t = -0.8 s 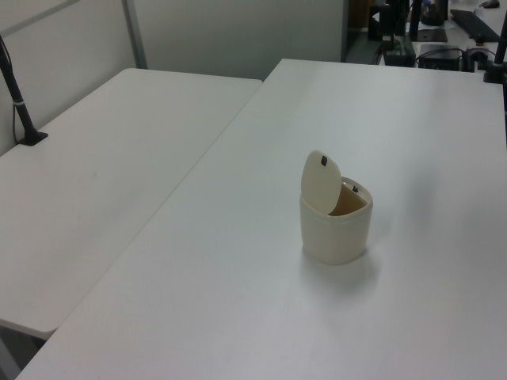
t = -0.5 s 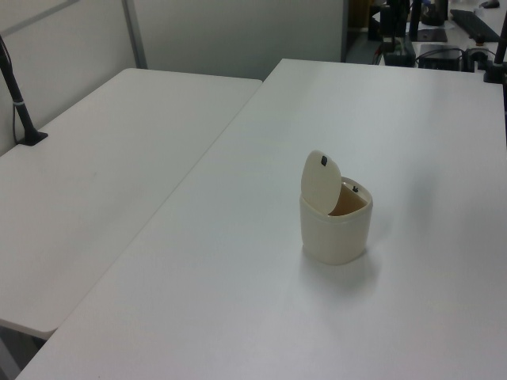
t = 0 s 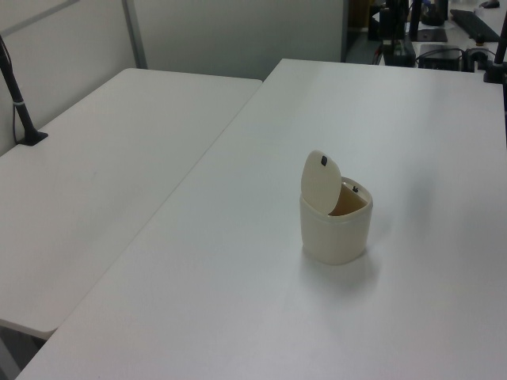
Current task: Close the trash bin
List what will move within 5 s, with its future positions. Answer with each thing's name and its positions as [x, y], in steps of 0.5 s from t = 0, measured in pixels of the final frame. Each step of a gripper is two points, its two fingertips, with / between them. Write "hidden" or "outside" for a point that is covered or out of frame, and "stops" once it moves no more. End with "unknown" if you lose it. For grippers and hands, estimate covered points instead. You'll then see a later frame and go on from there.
cream trash bin lid: [321, 183] [321, 183] [321, 183] [321, 183] [321, 183] [321, 183] [321, 183] [321, 183] [326, 184] [334, 189] [336, 195]
gripper: [399, 40]/[389, 55] [399, 41]/[389, 56] [397, 45]/[388, 60] [375, 61]/[375, 73] [360, 88]/[360, 88] [341, 92]/[341, 92] [319, 130]/[319, 131] [312, 154]/[312, 154] [328, 169]/[328, 170] [340, 169]/[341, 170] [346, 189]/[346, 189]

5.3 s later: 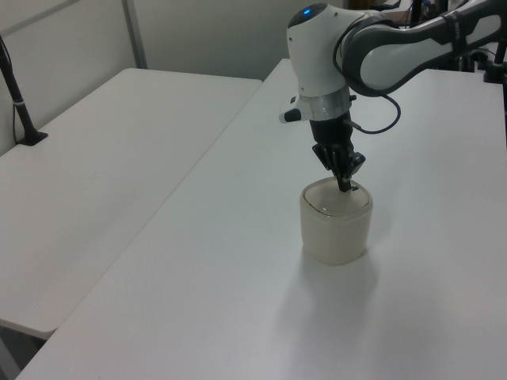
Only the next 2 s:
gripper: [346, 189]/[346, 190] [346, 167]/[347, 168] [368, 84]/[371, 90] [383, 49]/[382, 63] [388, 35]/[375, 48]

